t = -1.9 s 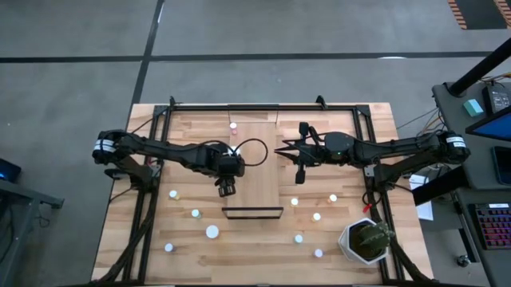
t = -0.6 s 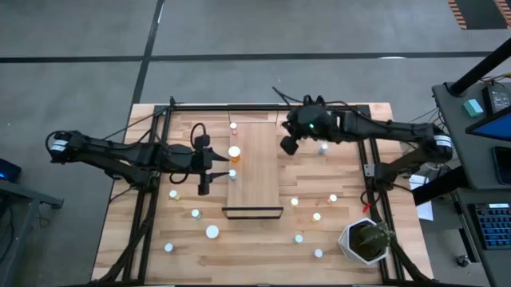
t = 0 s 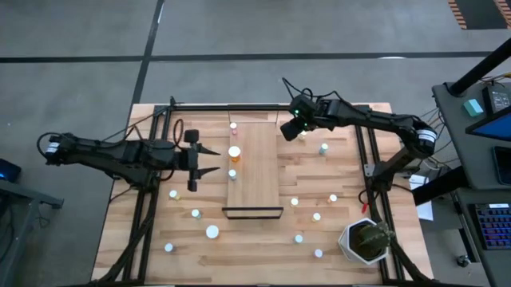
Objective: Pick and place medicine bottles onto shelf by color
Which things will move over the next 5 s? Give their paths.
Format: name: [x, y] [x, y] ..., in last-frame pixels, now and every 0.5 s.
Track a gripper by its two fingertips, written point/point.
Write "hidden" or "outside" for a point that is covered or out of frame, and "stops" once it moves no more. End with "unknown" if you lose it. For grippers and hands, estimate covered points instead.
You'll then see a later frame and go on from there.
robot's right gripper: [292, 124]/[297, 122] [295, 132]/[306, 127] [297, 133]/[307, 129] [299, 134]/[308, 130] [301, 134]/[305, 133] [296, 136]/[299, 132] [261, 174]/[262, 169] [246, 180]/[247, 175] [247, 186]/[247, 180] [248, 188]/[249, 182] [248, 190]/[248, 179]

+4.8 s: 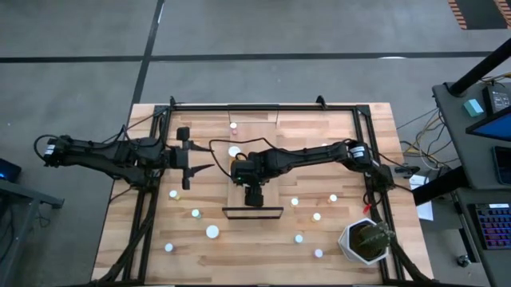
robot's left gripper: [214, 151]/[214, 163] [214, 151]/[214, 163] [219, 161]/[219, 172] [238, 172]/[238, 183] [240, 176]/[235, 190] [245, 178]/[239, 191] [248, 177]/[242, 189] [251, 179]/[246, 192] [251, 181]/[246, 194] [251, 181]/[244, 193] [248, 180]/[240, 191]
robot's right gripper: [248, 190]/[249, 180] [248, 188]/[248, 178] [249, 180]/[248, 170] [262, 175]/[262, 166] [275, 171]/[274, 162] [274, 172]/[274, 163] [274, 170]/[273, 161] [274, 166]/[274, 158] [274, 166]/[274, 158] [274, 166]/[274, 157] [274, 162]/[274, 154]

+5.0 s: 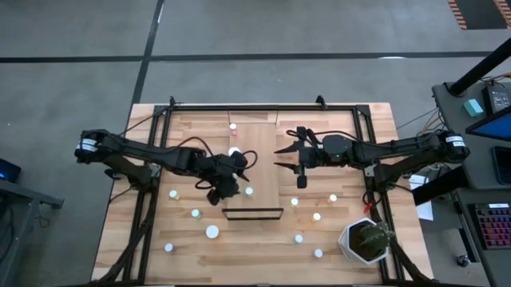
robot's left gripper: [248, 180]/[240, 191] [235, 172]/[230, 188] [222, 183]/[218, 199] [210, 179]/[207, 195] [206, 177]/[202, 193] stops
robot's right gripper: [274, 162]/[274, 154] [270, 164]/[270, 156] [257, 173]/[259, 162] [253, 179]/[262, 171] [248, 191]/[258, 184] [252, 191]/[255, 179] [251, 189]/[251, 179] [256, 190]/[256, 180] [252, 194]/[251, 184] [251, 195]/[249, 186] [250, 197]/[248, 189]

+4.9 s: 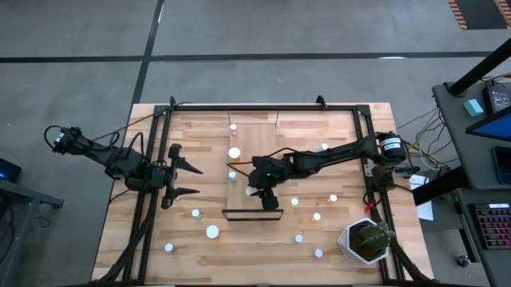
green bottle with white cap: [251, 191] [250, 191] [245, 187] [242, 185] [242, 188] [241, 188] stops
robot's left gripper: [203, 175]/[199, 191] [202, 175]/[199, 191] [202, 175]/[199, 191] [203, 175]/[200, 191] [203, 175]/[200, 191] [203, 175]/[200, 191] [205, 175]/[202, 192] [227, 177]/[226, 193] [231, 179]/[228, 194] [233, 179]/[229, 192] [237, 184]/[231, 197]
robot's right gripper: [250, 196]/[248, 187] [248, 195]/[246, 188] [241, 192]/[239, 186] [237, 188]/[236, 183] [238, 191]/[237, 186] [238, 192]/[237, 185] [240, 185]/[238, 176] [253, 180]/[251, 173] [263, 176]/[262, 172] stops

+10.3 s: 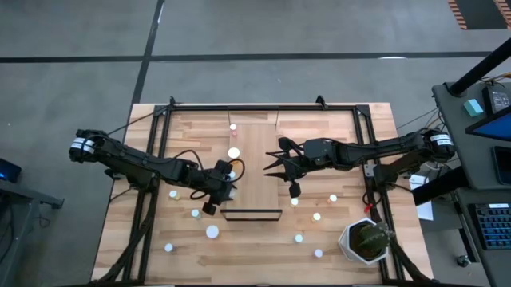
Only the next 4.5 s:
robot's left gripper: [236, 189]/[233, 198] [234, 184]/[230, 194] [230, 172]/[228, 185] [226, 179]/[223, 192] [215, 173]/[212, 186] [215, 174]/[212, 186] [218, 171]/[216, 184] [223, 174]/[222, 186] stops
robot's right gripper: [264, 174]/[263, 171] [264, 173]/[263, 170] [265, 170]/[265, 166] [265, 175]/[264, 171] [265, 176]/[265, 172] [265, 175]/[265, 172] [265, 173]/[264, 165] [263, 165]/[263, 153] stops

